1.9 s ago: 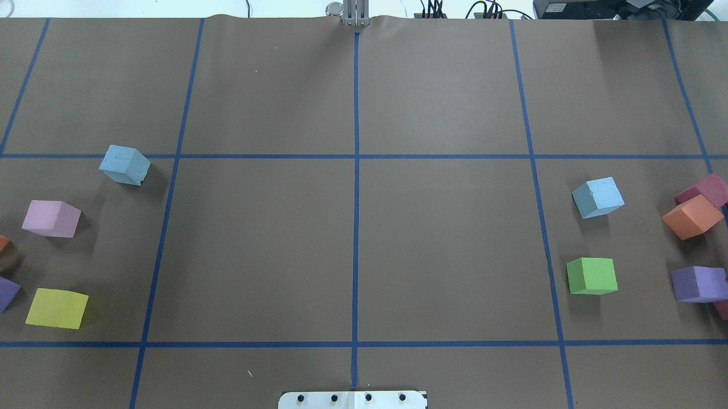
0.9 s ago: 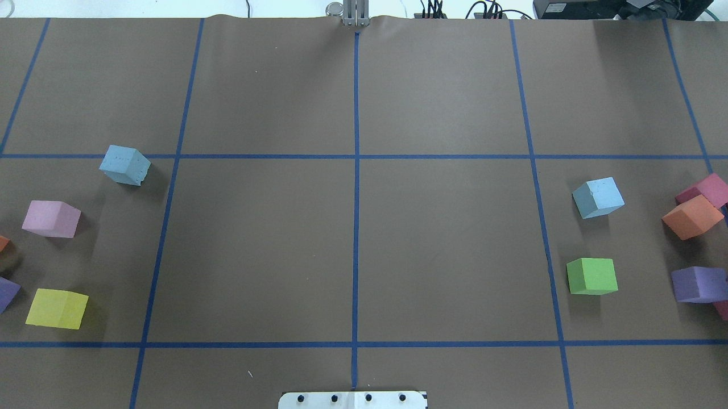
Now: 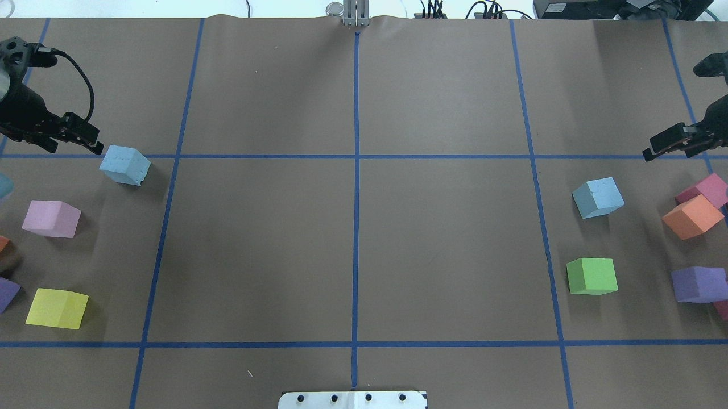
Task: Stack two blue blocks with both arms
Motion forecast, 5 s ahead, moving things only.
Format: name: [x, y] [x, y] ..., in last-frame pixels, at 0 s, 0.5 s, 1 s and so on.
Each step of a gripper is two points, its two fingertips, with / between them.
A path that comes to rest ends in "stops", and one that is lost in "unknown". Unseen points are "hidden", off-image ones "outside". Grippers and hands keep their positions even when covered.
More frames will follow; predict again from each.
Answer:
robot's left gripper: [57, 148]/[99, 151] [73, 139]/[115, 141] [84, 145]/[126, 149] [86, 152]/[128, 157] [87, 154]/[128, 158] [93, 151]/[133, 156] [104, 160]/[142, 166] [107, 166]/[145, 171] [112, 171]/[147, 176] [119, 173]/[143, 177] [125, 170]/[147, 173]
robot's right gripper: [646, 156]/[685, 152] [599, 161]/[640, 160] [587, 175]/[626, 171] [584, 184]/[623, 178] [588, 188]/[626, 182] [587, 193]/[625, 186] [586, 194]/[624, 187] [585, 198]/[622, 191] [579, 203]/[614, 195] [576, 201]/[604, 195] [575, 199]/[599, 194]

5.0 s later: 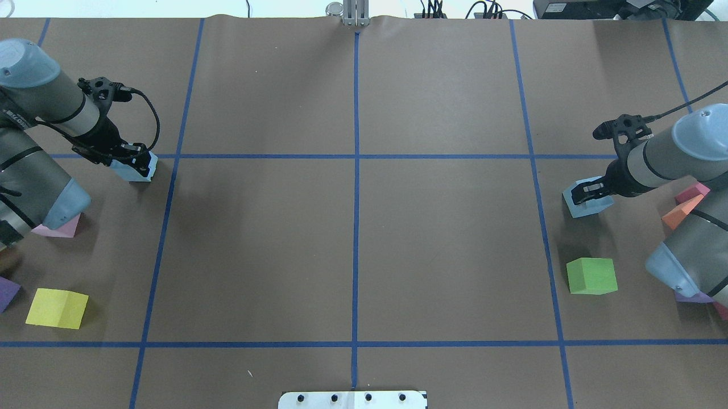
light blue block: [134, 165] [140, 155] [155, 143] [164, 136] [170, 135] [173, 134] [174, 134] [174, 134] [178, 133] [245, 142] [302, 153]
light blue block: [588, 197] [578, 187] [535, 171] [465, 172] [416, 172] [383, 172] [362, 179] [358, 187] stops
robot's left gripper: [124, 171]/[146, 173] [130, 162]/[152, 164] [144, 149]/[168, 150] [155, 142]/[180, 141] [161, 141]/[187, 139] [165, 140]/[190, 138] [165, 140]/[190, 138] [165, 141]/[190, 138] [169, 139]/[194, 137] [231, 143]/[256, 139] [295, 157]/[320, 155]
robot's right gripper: [576, 200]/[599, 194] [571, 188]/[594, 184] [529, 165]/[554, 162] [453, 169]/[478, 168] [403, 168]/[428, 169] [368, 166]/[393, 168] [350, 176]/[375, 177] [346, 187]/[372, 187] [340, 184]/[377, 184] [363, 140]/[406, 144] [411, 119]/[453, 120]

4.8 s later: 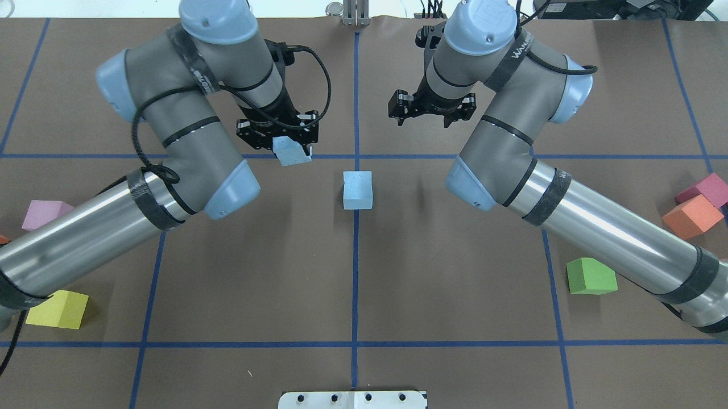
light blue block: [292, 148] [321, 163] [348, 178] [354, 181] stops
robot's left gripper: [277, 153]/[303, 150] [320, 169]/[345, 168] [335, 183]/[360, 182] [341, 187]/[366, 186] [342, 186]/[368, 185] [342, 185]/[367, 184] [343, 185]/[367, 184] [343, 185]/[370, 184] [335, 180]/[378, 178] [325, 159]/[369, 156] [272, 127]/[318, 123]
robot's right gripper: [399, 123]/[441, 125] [427, 118]/[468, 118] [433, 120]/[474, 118] [433, 120]/[474, 118] [434, 121]/[475, 119] [434, 121]/[475, 119] [434, 121]/[475, 119] [434, 121]/[475, 120] [433, 120]/[474, 118] [451, 113]/[491, 109] [503, 111]/[543, 103]

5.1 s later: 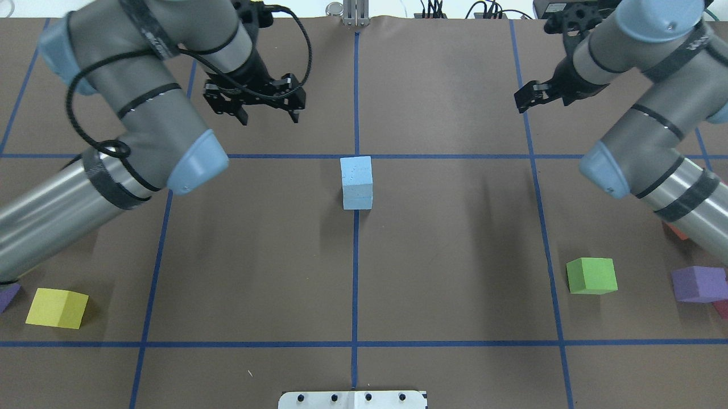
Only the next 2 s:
robot's left gripper: [247, 120]/[293, 118] [87, 82]/[136, 93] outside outside outside
robot's right gripper: [523, 108]/[564, 102] [647, 97]/[691, 95] outside outside outside

